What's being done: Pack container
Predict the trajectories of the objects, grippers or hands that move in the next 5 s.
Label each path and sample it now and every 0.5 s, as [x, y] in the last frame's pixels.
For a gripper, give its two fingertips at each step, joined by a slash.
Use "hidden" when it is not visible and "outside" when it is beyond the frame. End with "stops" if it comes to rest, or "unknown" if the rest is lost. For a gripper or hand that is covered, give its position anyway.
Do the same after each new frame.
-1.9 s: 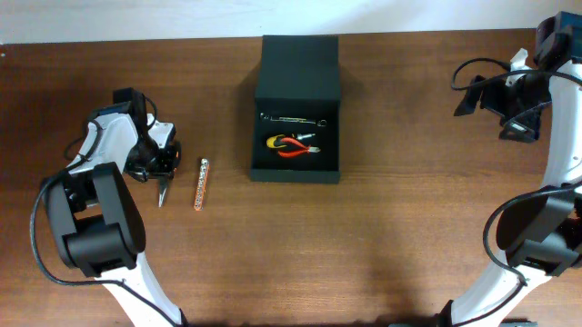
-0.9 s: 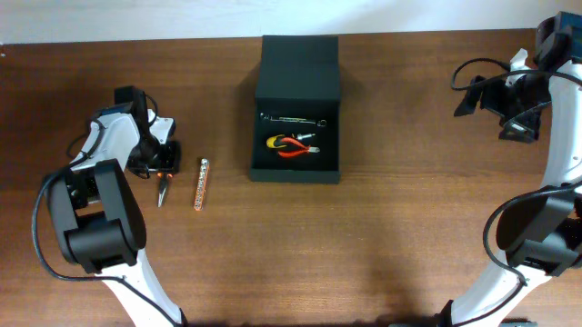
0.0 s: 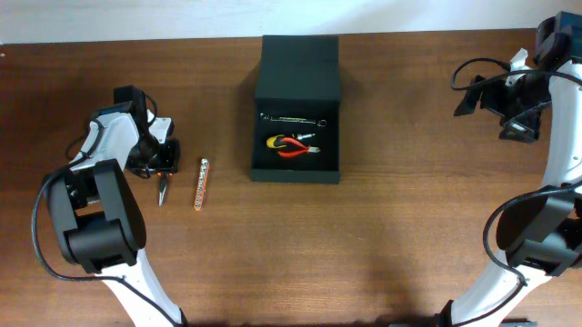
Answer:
orange-handled needle-nose pliers: [166, 172] [161, 161] [164, 131] [169, 120] [233, 123] [286, 131] [296, 153] [295, 158] [294, 163] stops
robot's left gripper: [155, 170]/[170, 170] [150, 158]/[165, 158] [154, 123]/[170, 126] [163, 117]/[179, 121] [221, 112]/[233, 122] [285, 111]/[290, 125] [292, 142]/[293, 155] [293, 145]/[295, 171] [289, 80]/[311, 120] [191, 37]/[234, 54] [174, 79]/[174, 79]
robot's right gripper: [457, 114]/[498, 135] [457, 114]/[498, 135] [457, 114]/[498, 135] [457, 115]/[498, 135] [457, 115]/[498, 135] [456, 118]/[497, 139] [456, 118]/[497, 139] [456, 119]/[497, 140] [456, 118]/[497, 139] [468, 109]/[469, 110] [431, 97]/[431, 97]

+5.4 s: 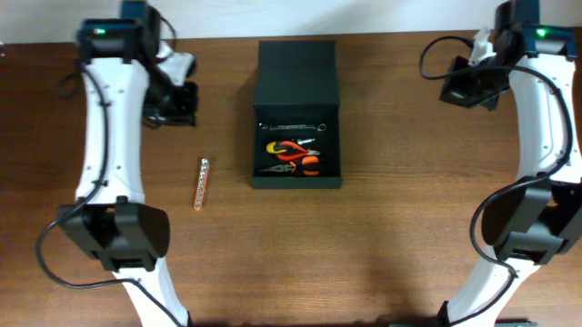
orange socket rail: [201, 184] [201, 184] [201, 184] [201, 184] [200, 185] [202, 179] [217, 149] [232, 118] [258, 99] [284, 120] [289, 125]
robot's left gripper: [190, 124]/[204, 125] [202, 162]/[220, 164] [188, 178]/[207, 180] [187, 182]/[207, 185] [189, 183]/[202, 184] [197, 184]/[202, 185] [200, 187]/[205, 187] [200, 138]/[205, 139] [267, 93]/[269, 98] [289, 118]/[290, 123] [293, 123]/[293, 128]
robot's right gripper: [445, 98]/[445, 98] [467, 93]/[500, 114] stops

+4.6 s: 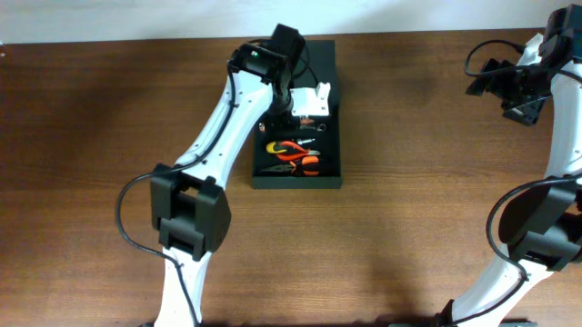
dark box with hinged lid: [296, 115] [296, 115] [296, 113] [296, 113] [296, 113] [297, 112] [298, 112] [298, 108] [299, 98] [299, 95] [297, 115]
robot's left gripper: [290, 122]/[290, 127] [294, 120]/[294, 130] [283, 71]/[301, 108] [224, 44]/[242, 48] [222, 66]/[222, 66] [235, 95]/[235, 95] [256, 105]/[256, 105] [268, 86]/[268, 86] [264, 50]/[264, 50] [266, 64]/[266, 64] [256, 64]/[256, 64]
robot's right gripper: [468, 92]/[502, 113] [467, 96]/[501, 117] [468, 98]/[500, 117] [452, 84]/[453, 84] [395, 76]/[395, 76] [369, 101]/[369, 101] [342, 111]/[342, 111] [332, 92]/[332, 92] [332, 83]/[332, 83] [354, 72]/[354, 72] [364, 94]/[364, 94]

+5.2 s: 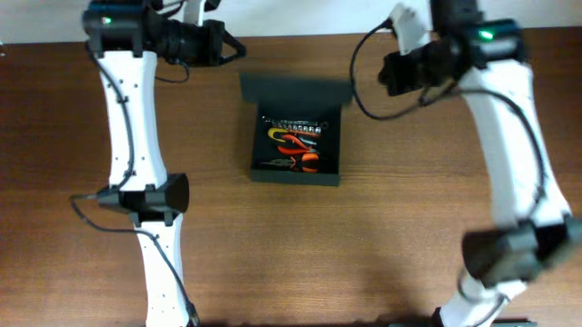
dark box with hinged lid: [296, 128] [296, 143] stops
robot's left gripper: [250, 52]/[250, 52] [234, 35]/[243, 38] [114, 24]/[176, 28] outside/[57, 48] [27, 92]/[90, 73] stops
robot's right gripper: [381, 78]/[381, 78] [419, 71]/[419, 71] [439, 78]/[443, 77] [511, 149]/[517, 148] [499, 179]/[580, 176] [499, 179]/[580, 176] [503, 177]/outside [488, 189]/[557, 199] [433, 204]/[483, 209] [428, 208]/[477, 212] [423, 212]/[469, 216]

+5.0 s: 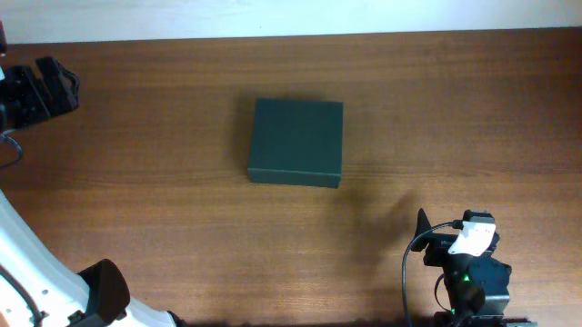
robot's left gripper: [30, 94]/[92, 75] [30, 94]/[92, 75] [80, 92]/[150, 89] [99, 109]/[175, 112] [131, 190]/[191, 189] [144, 195]/[199, 195] [161, 200]/[211, 203] [167, 200]/[216, 205] [167, 200]/[216, 205] [159, 201]/[209, 204] [158, 201]/[208, 204]

